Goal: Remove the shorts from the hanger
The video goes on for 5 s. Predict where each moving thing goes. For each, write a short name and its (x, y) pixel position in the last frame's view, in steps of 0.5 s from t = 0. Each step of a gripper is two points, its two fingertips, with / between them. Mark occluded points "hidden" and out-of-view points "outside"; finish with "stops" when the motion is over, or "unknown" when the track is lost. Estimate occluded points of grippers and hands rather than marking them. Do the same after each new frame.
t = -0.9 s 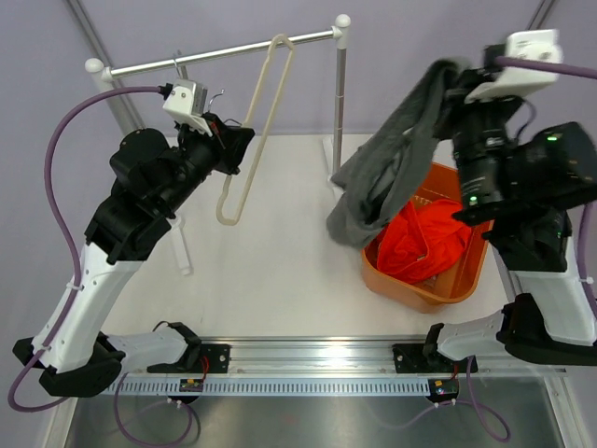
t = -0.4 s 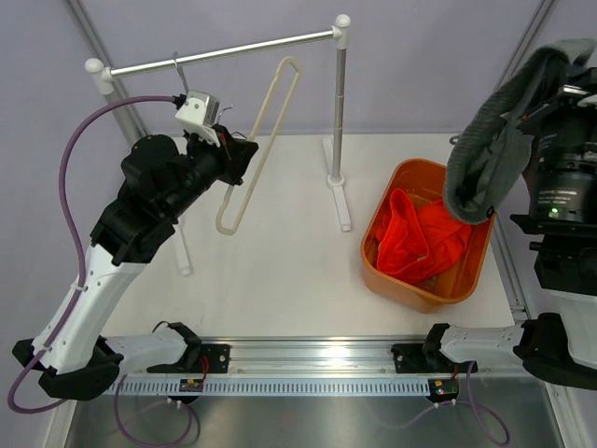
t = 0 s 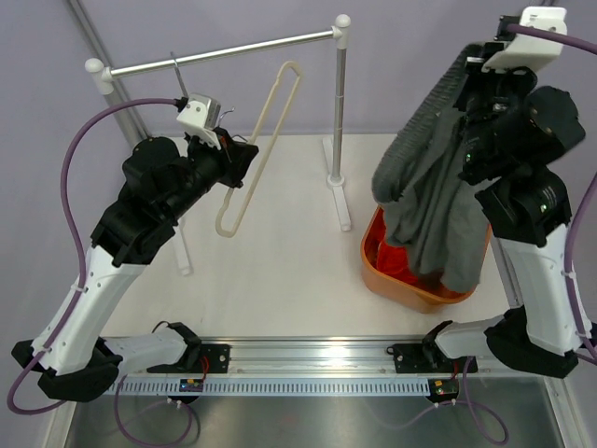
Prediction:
grey shorts: (438, 177) (418, 191) (417, 212) (419, 219) (420, 227) stops
cream hanger: (257, 148) (254, 155) (251, 160) (249, 169) (242, 180) (221, 189) (217, 175) (236, 134) (242, 102) (242, 83) (242, 81)
grey hanger: (192, 118) (195, 117) (196, 116) (197, 115) (198, 115) (196, 115) (193, 113) (194, 104) stops
robot's left gripper: (255, 147)/(257, 147) (253, 152)/(255, 153) (250, 158)/(252, 159) (247, 166)/(249, 166) (247, 174)/(249, 175) (215, 182)/(217, 182) (220, 175)/(222, 175) (239, 127)/(241, 127) (241, 95)/(243, 95) (241, 75)/(243, 75) (241, 75)/(242, 75)
robot's right gripper: (484, 52)/(485, 52) (481, 126)/(482, 126) (478, 173)/(478, 174) (491, 193)/(498, 197) (446, 189)/(478, 202) (429, 181)/(459, 192) (424, 179)/(454, 189) (416, 179)/(445, 186) (410, 178)/(437, 184) (408, 173)/(436, 179) (408, 171)/(436, 176)

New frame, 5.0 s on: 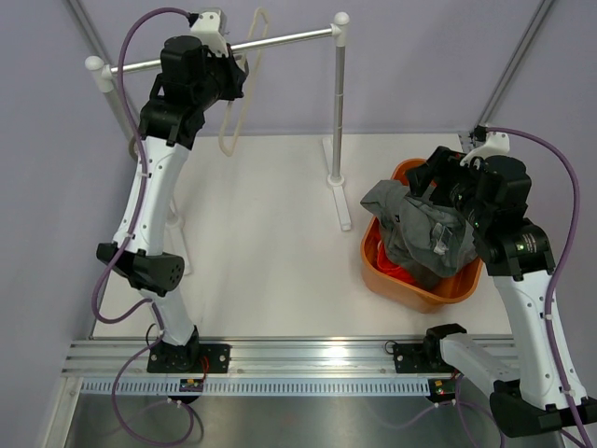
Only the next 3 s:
cream hanger: (242, 81) (242, 84) (242, 86) (237, 93) (236, 101) stops
robot's left gripper: (241, 75)/(242, 75) (241, 78)/(242, 78) (240, 80)/(242, 80) (237, 81)/(241, 81) (224, 71)/(236, 72) (222, 99)/(236, 101) (221, 186)/(247, 195)
robot's right gripper: (408, 171)/(436, 176) (408, 171)/(435, 176) (408, 171)/(435, 176) (408, 170)/(435, 175) (408, 170)/(436, 176) (411, 174)/(446, 179) (418, 185)/(453, 190)

